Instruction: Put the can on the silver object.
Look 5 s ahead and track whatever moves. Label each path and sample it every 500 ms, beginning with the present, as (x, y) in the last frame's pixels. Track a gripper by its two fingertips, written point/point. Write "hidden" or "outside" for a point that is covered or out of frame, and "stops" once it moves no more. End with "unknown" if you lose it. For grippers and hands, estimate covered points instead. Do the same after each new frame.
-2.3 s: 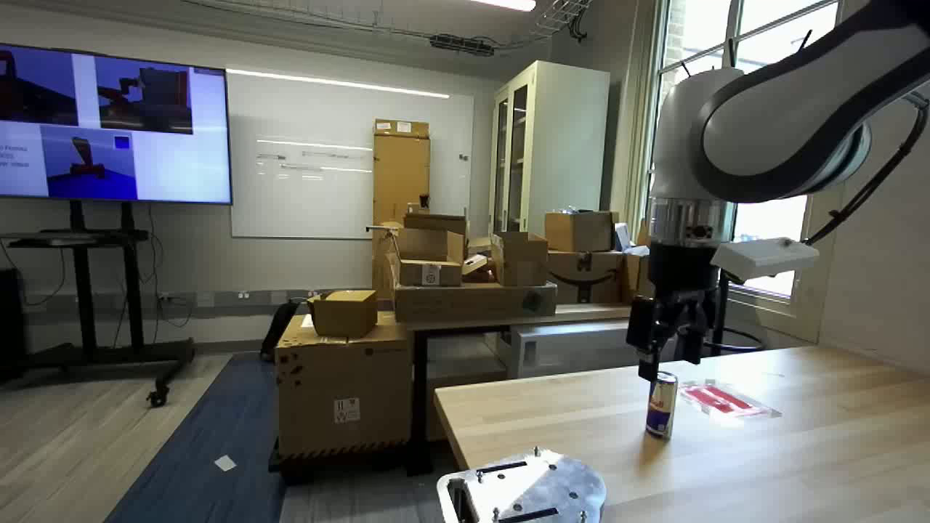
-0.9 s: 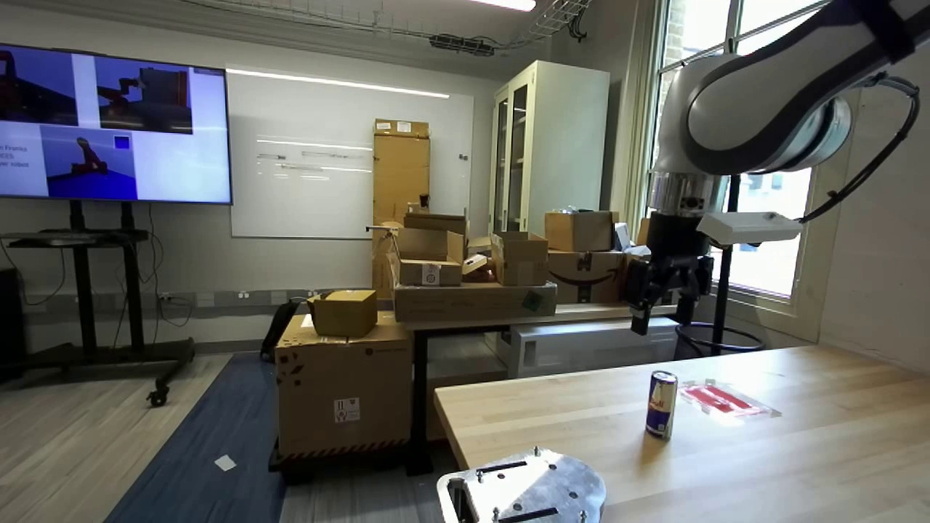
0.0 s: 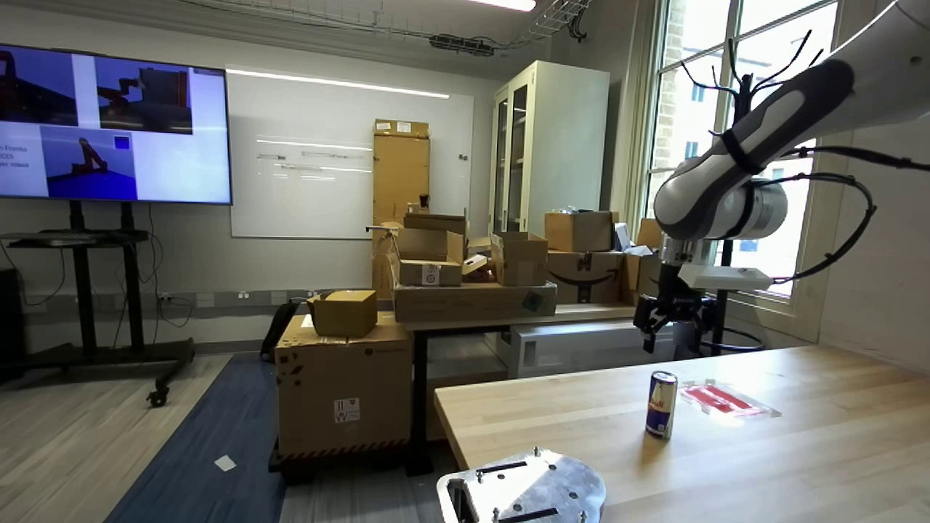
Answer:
Red Bull can: (661, 405) (661, 405) (661, 405) (661, 405) (661, 405) (661, 405) (660, 405) (658, 405) (644, 391) (624, 379) (603, 377)
gripper: (690, 351)/(651, 353) (682, 356)/(644, 357) (682, 361)/(644, 363) (691, 377)/(653, 378) (684, 378)/(647, 380) (679, 385)/(642, 386) (675, 386)/(643, 387) (672, 388)/(649, 389) (657, 377)/(634, 377) (642, 347)/(619, 347) (615, 354)/(592, 356)

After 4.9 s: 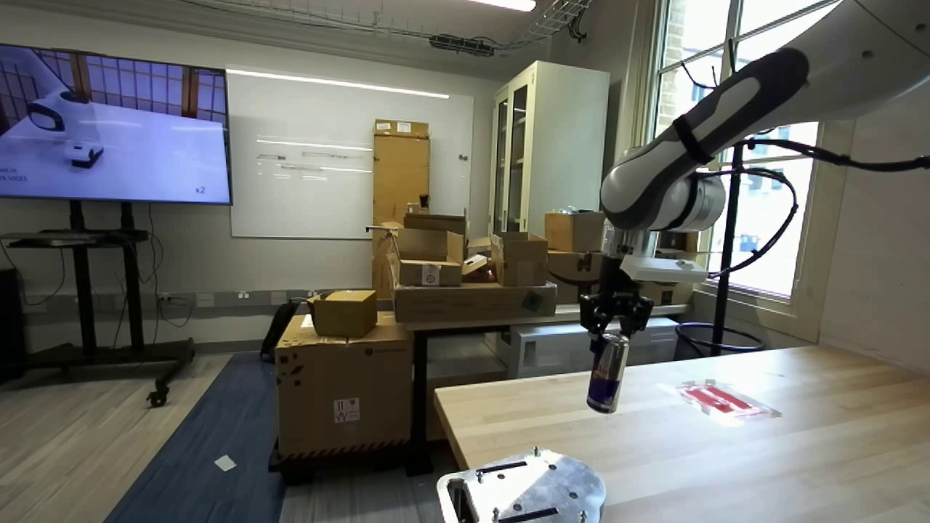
Red Bull can: (607, 373) (575, 399) (554, 421) (545, 445) stops
gripper: (620, 351)/(597, 352) (584, 370)/(562, 377) (561, 390)/(541, 399) (553, 418)/(532, 429) (548, 416)/(527, 426) (554, 418)/(534, 429) (553, 420)/(533, 431) (558, 411)/(526, 428) (559, 382)/(526, 397) (610, 340)/(574, 348) (687, 353)/(645, 354)

